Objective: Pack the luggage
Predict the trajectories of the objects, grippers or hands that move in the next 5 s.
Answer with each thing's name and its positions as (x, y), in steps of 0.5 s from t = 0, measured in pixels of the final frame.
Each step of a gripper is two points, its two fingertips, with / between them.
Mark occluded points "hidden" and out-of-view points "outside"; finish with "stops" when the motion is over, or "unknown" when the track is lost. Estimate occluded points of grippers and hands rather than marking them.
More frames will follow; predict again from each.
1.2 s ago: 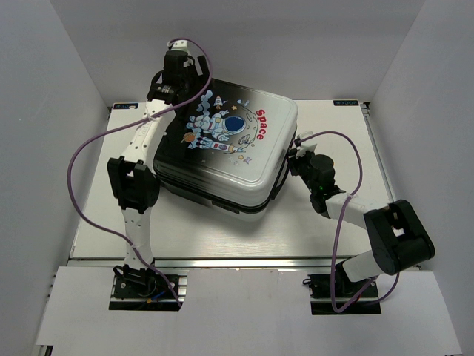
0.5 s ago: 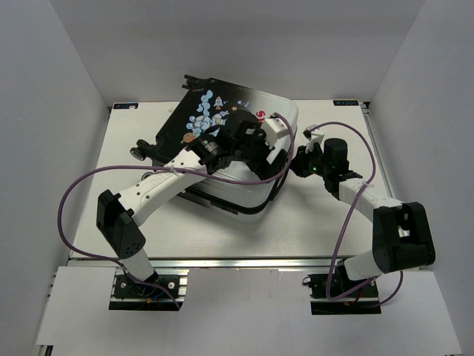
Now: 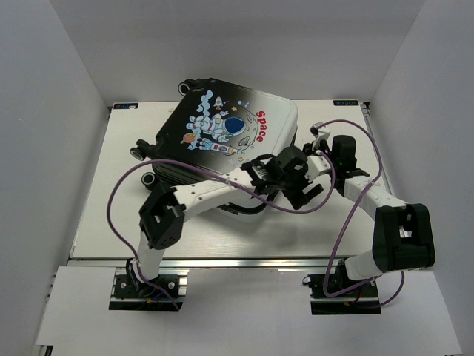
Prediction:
black and white space-print suitcase: (222, 148) (221, 148) (221, 149) (221, 149) (221, 149) (221, 148) (220, 148) (219, 147) (217, 147) (207, 145) (203, 144)
robot's left gripper: (294, 179)/(307, 200) (286, 171)/(305, 186) (281, 182)/(300, 200) (283, 177)/(299, 198) (278, 185)/(291, 205) (277, 182)/(290, 197) (277, 186)/(277, 186) (267, 193)/(269, 195) (266, 193)/(268, 195) (259, 183)/(262, 185) (263, 161)/(284, 172)
robot's right gripper: (292, 162)/(293, 161) (292, 162)/(293, 162) (292, 163)/(293, 162) (292, 163)/(294, 162) (293, 162)/(295, 162) (293, 162)/(295, 162) (294, 160)/(296, 160) (302, 140)/(304, 139) (287, 125)/(288, 124) (270, 115)/(276, 110) (299, 94)/(319, 87)

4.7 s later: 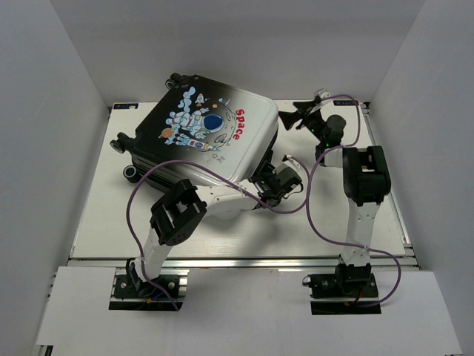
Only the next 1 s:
robot's left gripper: (257, 180)/(271, 189) (263, 147)/(286, 159) (218, 159)/(248, 164)
robot's right gripper: (278, 111)/(292, 102) (306, 104)/(326, 102) (329, 154)/(351, 161)

